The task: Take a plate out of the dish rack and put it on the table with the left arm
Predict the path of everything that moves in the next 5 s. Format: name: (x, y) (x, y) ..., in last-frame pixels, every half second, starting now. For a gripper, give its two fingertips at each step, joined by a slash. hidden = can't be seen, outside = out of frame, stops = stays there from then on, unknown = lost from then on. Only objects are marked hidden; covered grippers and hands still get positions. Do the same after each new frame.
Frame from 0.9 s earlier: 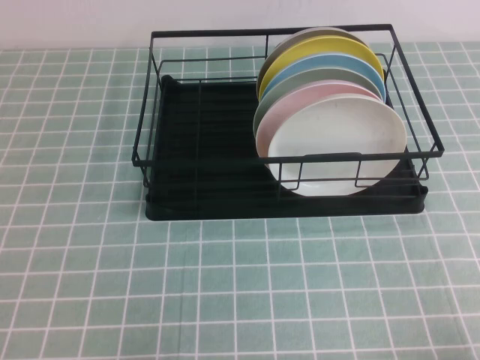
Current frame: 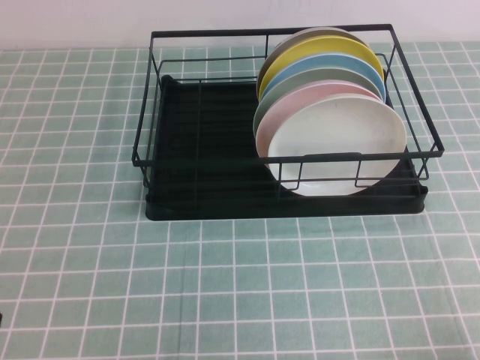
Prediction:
white plate: (337, 145) (337, 145) (337, 145) (337, 145) (337, 145) (337, 145) (334, 118) (301, 120) (288, 247) (284, 277) (288, 282)
robot's left gripper: outside (3, 356)/(3, 356) (66, 257)/(66, 257) (222, 125)/(222, 126) (287, 139)/(298, 172) (301, 142)/(313, 173) (305, 105)/(307, 110) (237, 128)/(241, 132) (232, 293)/(237, 295) (213, 285)/(236, 305) (106, 234)/(108, 235)

